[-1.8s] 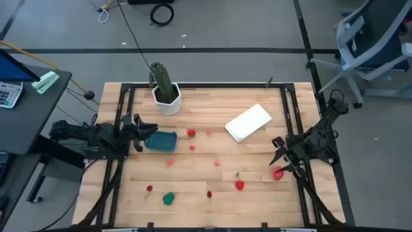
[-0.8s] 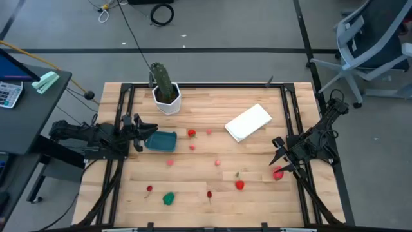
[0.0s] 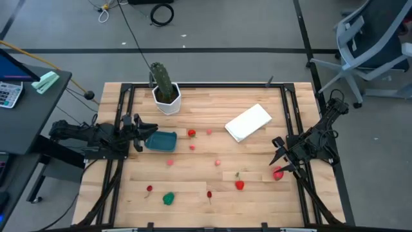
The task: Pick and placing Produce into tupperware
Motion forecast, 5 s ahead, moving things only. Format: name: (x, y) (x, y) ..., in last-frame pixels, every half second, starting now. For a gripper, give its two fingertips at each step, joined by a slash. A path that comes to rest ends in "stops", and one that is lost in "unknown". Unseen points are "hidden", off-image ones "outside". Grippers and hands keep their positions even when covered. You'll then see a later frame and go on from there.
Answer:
robot's left gripper: (157, 125)/(158, 128) (157, 125)/(158, 128) (157, 125)/(158, 128) (157, 125)/(158, 128) (157, 125)/(158, 128) (157, 125)/(158, 128) (157, 125)/(158, 128) (158, 125)/(158, 128) (149, 117)/(149, 121) (155, 114)/(156, 119) (170, 127)/(172, 132)
robot's right gripper: (274, 173)/(270, 166) (274, 173)/(270, 166) (274, 173)/(270, 166) (274, 173)/(270, 166) (281, 179)/(274, 173) (280, 175)/(277, 167) (281, 172)/(278, 165) (270, 158)/(268, 149) (246, 158)/(245, 149) (235, 147)/(236, 139) (229, 151)/(230, 144)

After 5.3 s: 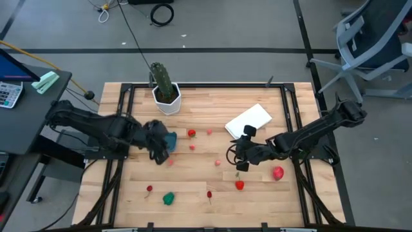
robot's left gripper: (168, 144)/(170, 149) (170, 154)/(173, 159) (170, 151)/(172, 155) (140, 143)/(144, 147) stops
robot's right gripper: (229, 149)/(230, 142) (220, 157)/(221, 149) (208, 148)/(208, 141) (196, 144)/(196, 137) (194, 138)/(195, 132) (196, 141)/(196, 135) (196, 141)/(196, 135) stops

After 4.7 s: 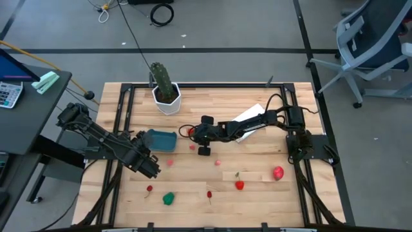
red strawberry: (191, 132) (183, 136) (174, 140) (168, 140) (165, 133) (165, 134) (167, 140) (169, 139) stops
robot's left gripper: (140, 144)/(144, 148) (140, 144)/(144, 148) (141, 144)/(145, 146) (141, 144)/(145, 146) (141, 143)/(145, 146) (141, 143)/(145, 146) (140, 143)/(144, 146) (140, 143)/(144, 146) (136, 153)/(140, 155) (149, 195)/(152, 198) (147, 197)/(150, 200)
robot's right gripper: (195, 139)/(196, 134) (195, 137)/(195, 135) (181, 138)/(181, 137) (172, 142)/(172, 142) (172, 133)/(172, 133) (166, 136)/(166, 136) (170, 139)/(170, 139) (171, 142)/(170, 138) (184, 141)/(183, 135) (212, 142)/(211, 137) (220, 125)/(221, 120)

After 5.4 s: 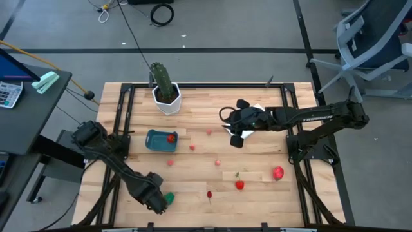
robot's left gripper: (144, 197)/(148, 200) (146, 195)/(149, 198) (148, 195)/(148, 196) (153, 172)/(153, 172) (162, 143)/(162, 143) (155, 134)/(155, 134) (163, 140)/(163, 140) (160, 140)/(162, 143) (173, 149)/(175, 152) (167, 166)/(170, 168) (164, 163)/(167, 165)
robot's right gripper: (222, 125)/(223, 121) (222, 126)/(223, 121) (222, 126)/(223, 121) (222, 126)/(223, 121) (223, 126)/(224, 122) (229, 128)/(230, 124) stops

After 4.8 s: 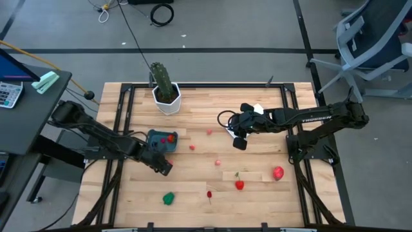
teal tupperware container: (162, 141) (163, 140) (164, 140) (164, 140) (165, 139) (170, 137) stops
pink raspberry: (170, 162) hidden hidden hidden hidden hidden hidden hidden hidden hidden (174, 135)
robot's left gripper: (166, 166)/(169, 168) (165, 160)/(169, 163) (167, 160)/(171, 163) (168, 158)/(172, 160) (170, 159)/(173, 161) (174, 163)/(175, 164) (164, 142)/(165, 142) (164, 134)/(165, 134) (166, 131)/(169, 135) (175, 125)/(178, 129) (186, 102)/(187, 106)
robot's right gripper: (228, 129)/(229, 125) (228, 129)/(229, 125) (228, 129)/(229, 125) (228, 129)/(229, 125) (228, 129)/(229, 125) (228, 129)/(229, 125) (228, 129)/(229, 125) (228, 129)/(229, 125) (228, 129)/(229, 125) (227, 132)/(227, 127) (221, 137)/(221, 128)

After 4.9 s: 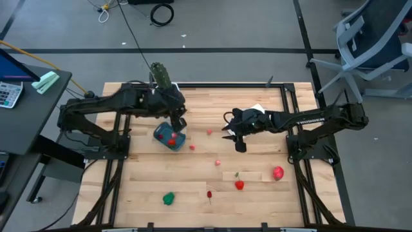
teal tupperware container: (170, 137) (170, 137) (170, 137) (170, 137) (170, 137) (170, 137) (170, 137) (170, 137) (172, 138) (180, 142) (181, 142)
red strawberry: (171, 142) (171, 142) (171, 142) (171, 142) (171, 142) (171, 142) (171, 142) (171, 142) (173, 143) (180, 148) (182, 149)
dark red cherry: (160, 137) (160, 137) (160, 137) (160, 137) (160, 137) (160, 137) (160, 137) (160, 137) (163, 138) (174, 146) (173, 146)
pink raspberry: (174, 135) (174, 135) (174, 135) (174, 135) (174, 135) (174, 135) (174, 135) (174, 135) hidden hidden (183, 141)
pink raspberry: (209, 131) (209, 131) (209, 131) (209, 131) hidden hidden (185, 139) (172, 142) hidden hidden (191, 149)
pink raspberry: (192, 148) (192, 148) (192, 148) (192, 148) (192, 148) (192, 148) (192, 148) (192, 148) (194, 148) (204, 152) (209, 154)
robot's left gripper: (185, 106)/(187, 110) (184, 88)/(185, 91) (180, 87)/(183, 96) (179, 88)/(182, 96) (180, 88)/(182, 96) (180, 88)/(182, 96) (180, 88)/(182, 96) (180, 88)/(183, 95) (179, 89)/(182, 96) stops
robot's right gripper: (222, 138)/(222, 130) (210, 136)/(211, 126) (208, 135)/(209, 126) (209, 138)/(210, 130) (208, 138)/(209, 131) (202, 138)/(203, 135) (182, 142)/(182, 138) (170, 145)/(170, 142) (174, 142)/(173, 135) (189, 149)/(189, 142) (213, 140)/(212, 132)

